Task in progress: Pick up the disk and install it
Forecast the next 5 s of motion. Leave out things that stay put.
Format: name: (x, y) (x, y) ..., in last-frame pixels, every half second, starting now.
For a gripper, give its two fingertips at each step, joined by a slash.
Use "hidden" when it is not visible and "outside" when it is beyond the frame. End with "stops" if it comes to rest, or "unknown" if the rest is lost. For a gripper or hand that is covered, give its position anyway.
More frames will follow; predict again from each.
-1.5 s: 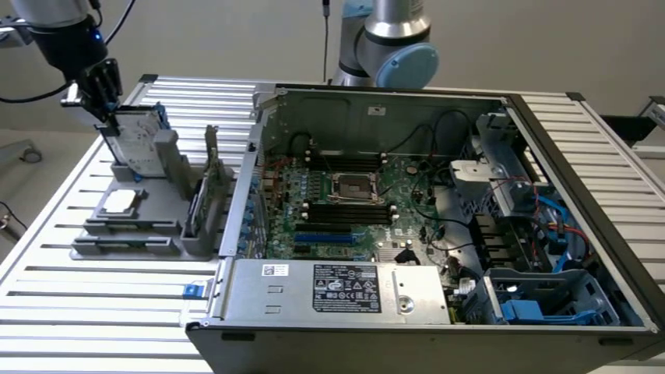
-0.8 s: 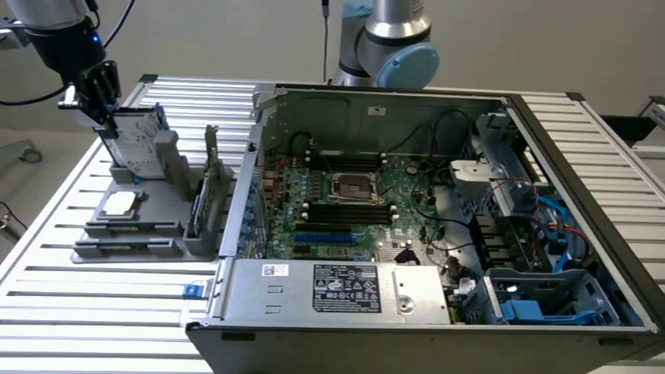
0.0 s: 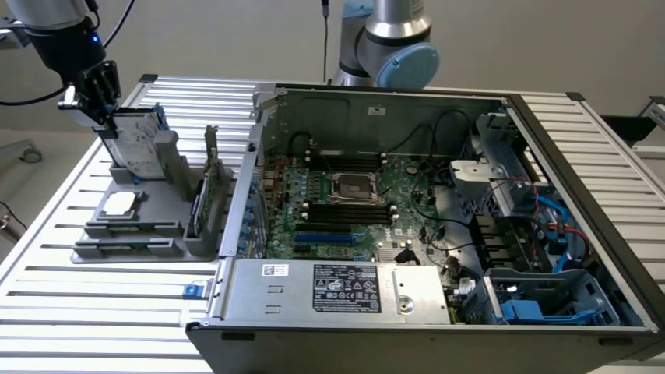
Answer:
hard disk in blue caddy: (140, 145) (139, 143) (139, 141) (138, 139) (136, 132) (133, 120) (130, 107) (127, 95) (132, 82) (140, 69) (153, 59)
gripper: (120, 132)/(115, 141) (120, 132)/(115, 141) (120, 132)/(115, 140) (118, 129)/(113, 138) (112, 118)/(108, 127) (107, 107)/(102, 115) (103, 94)/(97, 103) (102, 81)/(96, 90) (109, 68)/(103, 76) (118, 54)/(112, 62) (129, 42)/(123, 50)

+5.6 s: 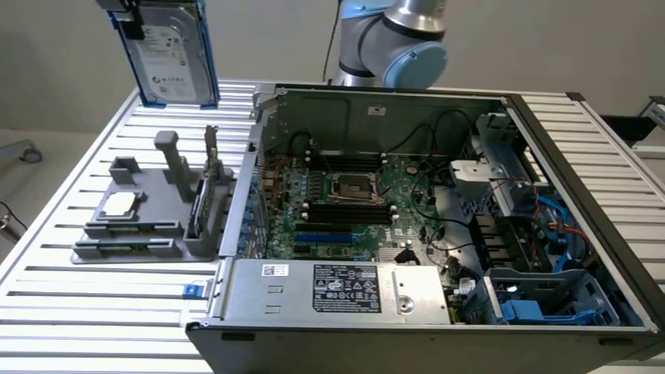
hard disk in blue caddy: (168, 51) (184, 51) (200, 51) (217, 52) (233, 52) (248, 52) (253, 54) (258, 53) (273, 51) (290, 49) (308, 48)
gripper: (145, 37)/(140, 45) (161, 37)/(157, 45) (178, 37)/(174, 45) (194, 38)/(191, 46) (211, 37)/(208, 45) (226, 36)/(224, 45) (232, 38)/(230, 46) (234, 38)/(232, 47) (250, 34)/(249, 43) (268, 32)/(267, 42) (285, 32)/(285, 41)

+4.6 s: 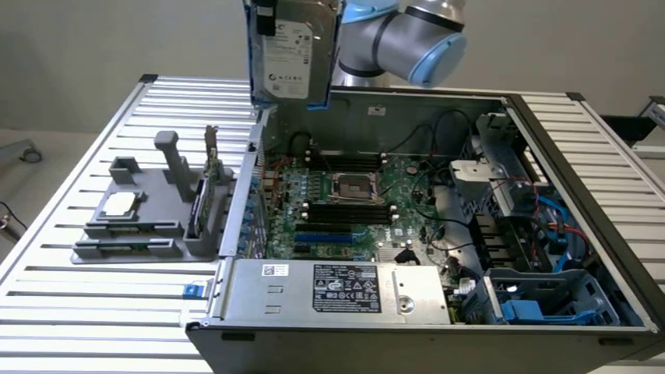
hard disk in blue caddy: (294, 49) (311, 48) (329, 47) (347, 47) (360, 51) (371, 57) (383, 62) (395, 69) (406, 77) (417, 83) (427, 89)
gripper: (271, 32)/(271, 41) (289, 31)/(289, 41) (307, 30)/(308, 40) (326, 30)/(327, 40) (341, 33)/(342, 43) (350, 38)/(352, 49) (359, 44)/(362, 55) (370, 52)/(373, 63) (382, 62)/(385, 74) (393, 68)/(397, 81) (402, 74)/(406, 87)

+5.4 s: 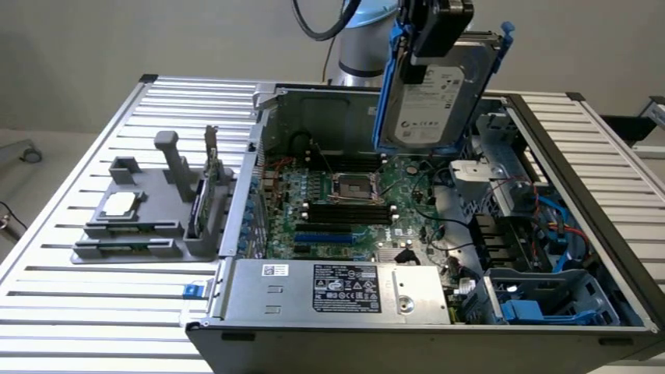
hard disk in blue caddy: (435, 93) (444, 99) (453, 104) (462, 109) (478, 115) (494, 121) (510, 127) (525, 132) (540, 135) (557, 129) (574, 134)
gripper: (409, 79)/(413, 92) (416, 84)/(421, 98) (422, 90)/(427, 104) (432, 96)/(438, 111) (442, 102)/(448, 117) (459, 108)/(467, 124) (476, 116)/(485, 132) (491, 122)/(500, 139) (503, 125)/(512, 143) (521, 119)/(532, 137) (537, 122)/(549, 141)

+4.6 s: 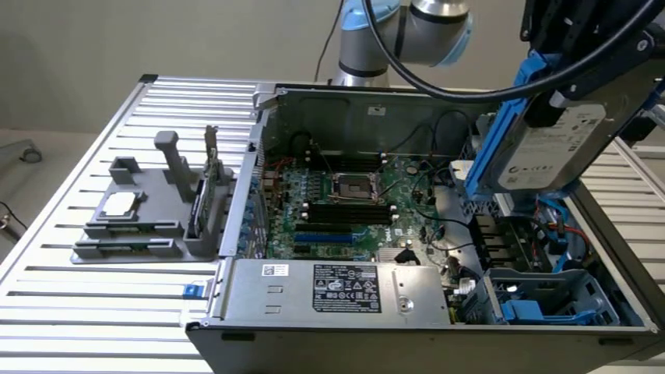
hard disk in blue caddy: (561, 128) (577, 135) (588, 144) (595, 155) (600, 165) (605, 175) (609, 184) (614, 194) (613, 202) (611, 211) (608, 216)
gripper: (524, 119)/(536, 137) (539, 124)/(552, 143) (548, 134)/(561, 154) (554, 143)/(568, 164) (561, 152)/(575, 175) (568, 162)/(583, 186) (575, 172)/(590, 198) (577, 182)/(593, 207) (583, 190)/(598, 215) (583, 198)/(597, 223) (576, 205)/(590, 230)

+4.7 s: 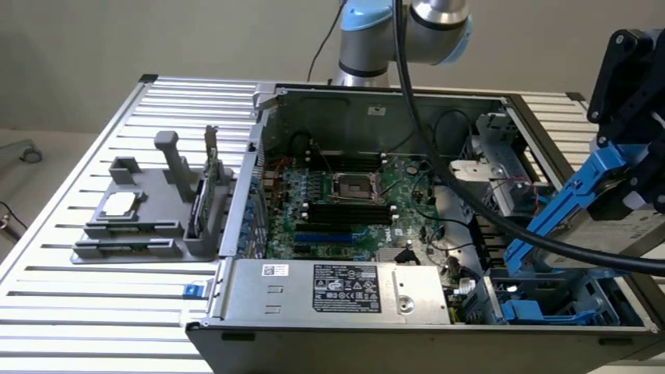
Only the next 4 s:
hard disk in blue caddy: (611, 214) (607, 218) (602, 221) (598, 225) (594, 228) (590, 231) (587, 234) (584, 237) (581, 240)
gripper: (580, 201)/(595, 226) (574, 208)/(588, 233) (569, 213)/(583, 238) (569, 213)/(583, 238) (569, 213)/(583, 238) (568, 214)/(581, 239) (568, 218)/(581, 243) (565, 223)/(577, 247) (564, 225)/(576, 249)

